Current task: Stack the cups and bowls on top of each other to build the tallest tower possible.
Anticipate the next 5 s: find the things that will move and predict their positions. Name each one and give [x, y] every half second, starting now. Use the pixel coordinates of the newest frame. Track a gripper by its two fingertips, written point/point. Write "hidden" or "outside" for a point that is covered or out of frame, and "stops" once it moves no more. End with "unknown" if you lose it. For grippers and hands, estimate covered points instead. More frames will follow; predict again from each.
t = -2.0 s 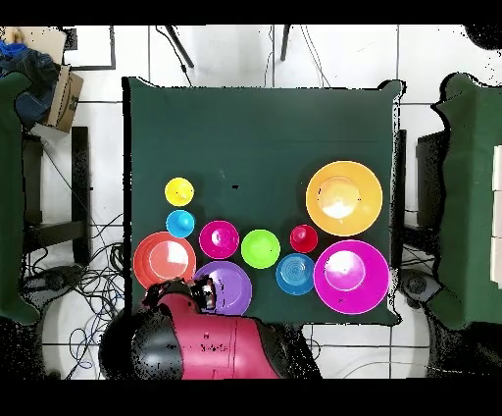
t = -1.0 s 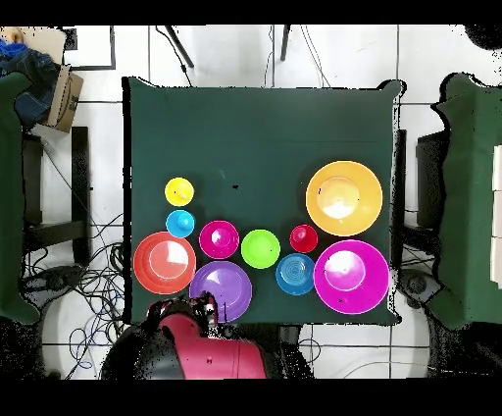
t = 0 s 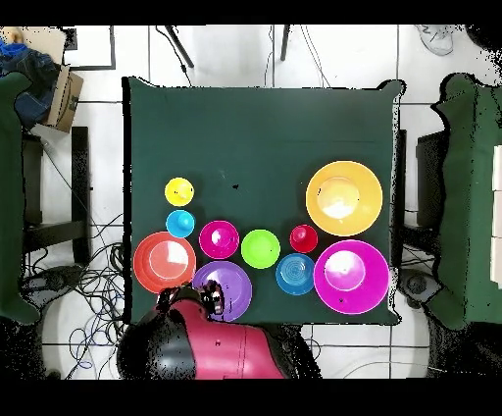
gripper: [194, 280]/[213, 279] [207, 264]/[224, 262] [210, 271]/[226, 269] [210, 280]/[226, 277] [213, 279]/[229, 277] [224, 278]/[240, 275] [225, 290]/[241, 288] [226, 303]/[242, 301] [224, 303]/[240, 301] [225, 294]/[240, 291] [226, 289]/[241, 287]

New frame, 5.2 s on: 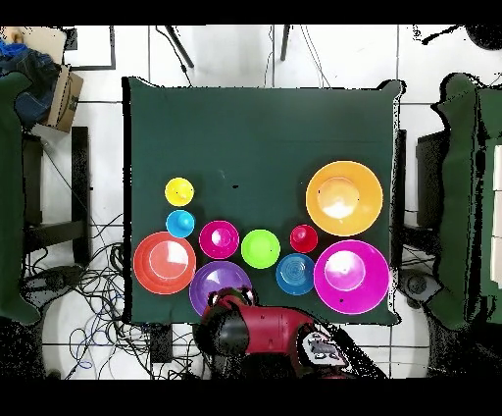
gripper: [226, 289]/[241, 287] [227, 282]/[242, 279] [227, 274]/[243, 272] [230, 256]/[246, 254] [232, 244]/[247, 242] [232, 242]/[248, 240] [234, 230]/[249, 228] [236, 225]/[251, 223] stops

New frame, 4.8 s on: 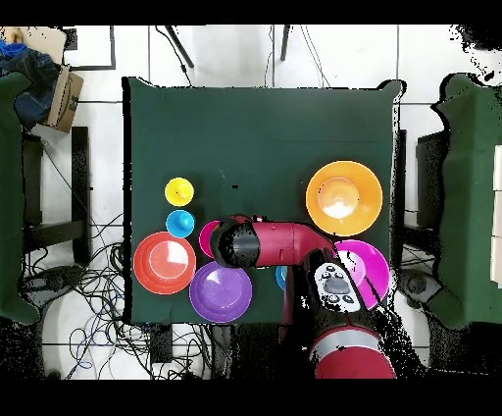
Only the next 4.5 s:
gripper: [237, 222]/[252, 220] [237, 222]/[252, 220] [236, 224]/[251, 221] [234, 233]/[250, 231] [234, 237]/[249, 235] [233, 237]/[249, 235] [232, 235]/[248, 234] [224, 247]/[239, 253] [227, 263]/[238, 275] [236, 269]/[246, 282]

